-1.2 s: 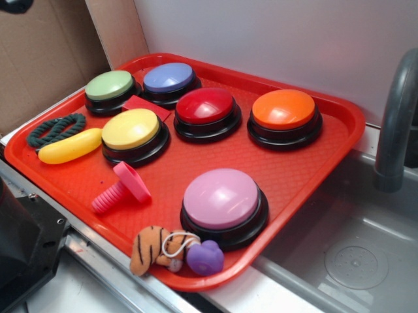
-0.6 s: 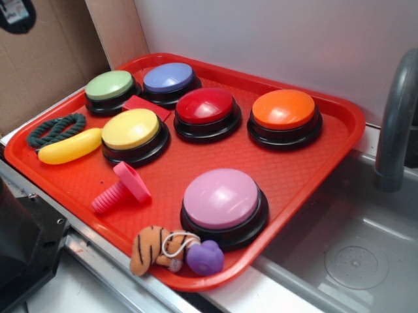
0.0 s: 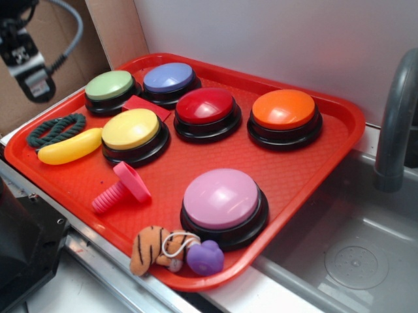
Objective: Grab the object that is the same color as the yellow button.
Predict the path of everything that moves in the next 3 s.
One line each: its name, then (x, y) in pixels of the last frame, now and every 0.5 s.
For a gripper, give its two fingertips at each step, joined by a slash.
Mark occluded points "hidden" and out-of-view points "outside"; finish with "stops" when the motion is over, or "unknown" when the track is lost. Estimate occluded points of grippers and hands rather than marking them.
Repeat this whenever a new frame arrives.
yellow toy banana: (72, 147) (72, 147) (71, 145) (69, 144) (81, 117) (95, 83) (103, 63)
robot's right gripper: (37, 66)/(52, 89) (58, 108)/(69, 137) (67, 129)/(74, 159) (67, 146)/(72, 169) (60, 141)/(68, 159) (67, 99)/(80, 114) (110, 65)/(129, 78)

